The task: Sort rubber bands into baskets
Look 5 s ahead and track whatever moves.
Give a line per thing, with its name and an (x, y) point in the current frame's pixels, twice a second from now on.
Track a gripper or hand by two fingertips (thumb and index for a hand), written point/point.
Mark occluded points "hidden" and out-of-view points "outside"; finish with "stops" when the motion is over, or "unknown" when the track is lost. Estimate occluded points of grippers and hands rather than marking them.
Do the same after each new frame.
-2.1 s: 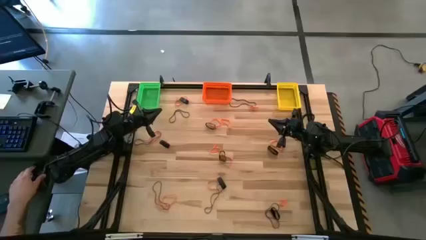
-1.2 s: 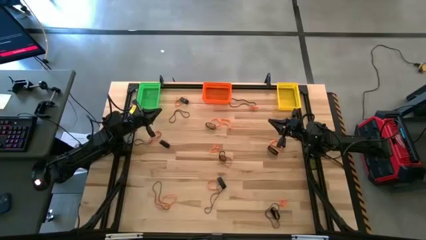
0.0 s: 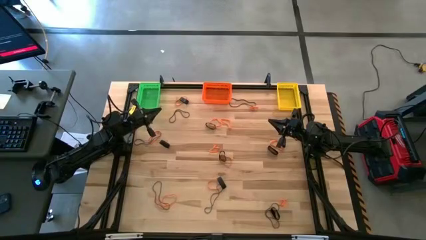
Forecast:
thin black rubber band: (158, 194) (158, 194) (158, 194) (158, 194) (158, 194) (158, 194) (158, 194) (158, 194) (159, 194) (161, 193) (171, 182)
orange rubber band: (169, 199) (169, 199) (169, 199) (169, 199) (169, 199) (169, 199) (169, 199) (169, 199) (169, 199) (170, 198) (172, 190)
robot's left gripper: (162, 109)/(162, 109) (161, 107)/(161, 107) (165, 120)/(165, 120) (173, 128)/(173, 128) (178, 144)/(178, 144) (170, 165)/(170, 166) (163, 175)/(162, 179) (159, 179)/(158, 183) (159, 180)/(158, 183) (161, 182)/(161, 182) (176, 175)/(176, 175)

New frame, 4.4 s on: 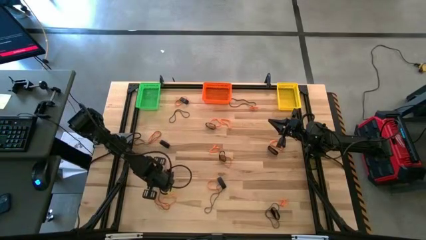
thin black rubber band: (159, 195) (169, 184) (180, 174) (193, 159) (200, 137) (208, 114) (215, 96) (215, 89) (215, 86) (216, 87) (216, 93)
orange rubber band: (169, 199) (172, 192) (174, 184) (177, 187) stops
hand: outside outside outside outside outside outside (189, 237)/(186, 227) (187, 230)/(183, 216) stops
robot's left gripper: (160, 182)/(160, 182) (172, 178)/(172, 178) (185, 166)/(185, 166) (193, 157)/(193, 157) (202, 130)/(202, 130) (209, 103)/(209, 103) (214, 83)/(214, 83) (213, 76)/(213, 76) (214, 72)/(214, 72) (217, 79)/(217, 79) (215, 92)/(215, 92)

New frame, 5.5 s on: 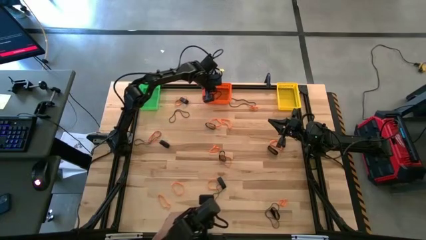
robot's left gripper: (216, 91)/(216, 91) (216, 88)/(216, 90) (217, 87)/(217, 90) (220, 86)/(220, 86) (219, 85)/(219, 85) (207, 90)/(207, 90) (202, 106)/(202, 106) (207, 118)/(207, 118) (209, 131)/(209, 131) (208, 146)/(208, 146) (209, 145)/(209, 145)
robot's right gripper: (269, 120)/(269, 120) (269, 120)/(269, 120) (269, 120)/(269, 120) (269, 120)/(269, 120) (269, 120)/(269, 120) (269, 120)/(269, 120) (269, 120)/(269, 120) (269, 120)/(269, 120) (269, 120)/(269, 120) (269, 119)/(269, 119) (262, 126)/(262, 126)

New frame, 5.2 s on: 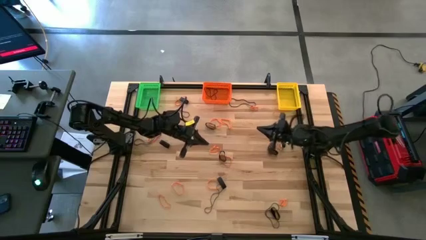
robot's right gripper: (256, 129)/(256, 129) (238, 149)/(238, 149) (224, 172)/(225, 170) (221, 182)/(224, 177) (223, 187)/(226, 183) (228, 186)/(228, 186) (242, 170)/(242, 170) (261, 133)/(261, 133) (279, 103)/(279, 103) (285, 94)/(285, 94) (285, 97)/(285, 97)

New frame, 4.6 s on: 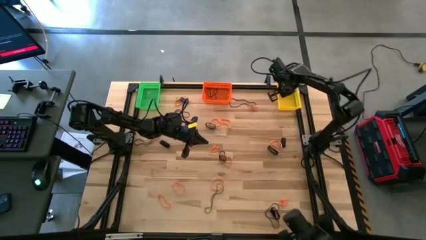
robot's left gripper: (208, 143)/(208, 143) (208, 143)/(208, 143) (209, 142)/(209, 142) (209, 142)/(209, 142) (209, 142)/(209, 142) (209, 141)/(209, 141) (209, 141)/(209, 141) (209, 141)/(209, 141) (208, 142)/(208, 142) (207, 150)/(207, 150) (206, 152)/(205, 156)
robot's right gripper: (284, 95)/(284, 95) (284, 95)/(284, 95) (279, 94)/(279, 94) (279, 94)/(280, 94) (279, 92)/(282, 91) (277, 87)/(277, 87) (267, 107)/(267, 107) (260, 125)/(260, 125) (256, 144)/(256, 144) (252, 155)/(252, 155) (251, 154)/(252, 152)

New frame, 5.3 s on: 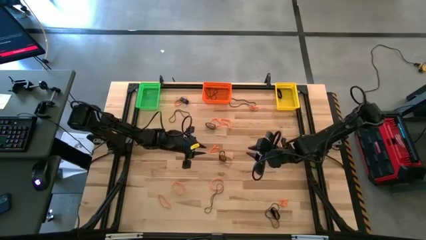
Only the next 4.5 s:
small twisted orange rubber band: (215, 149) (215, 149) (215, 149) (214, 146) (206, 132) (186, 109) (168, 96) (155, 92) stops
robot's left gripper: (206, 148)/(206, 152) (211, 149)/(211, 154) (213, 147)/(214, 152) (212, 146)/(213, 148) (207, 133)/(207, 133) (186, 105)/(186, 106) (163, 87)/(163, 87) (152, 83)/(152, 83) (151, 86)/(151, 86) (152, 89)/(152, 89)
robot's right gripper: (246, 152)/(248, 148) (235, 149)/(235, 149) (235, 148)/(235, 148) (234, 145)/(234, 145) stops

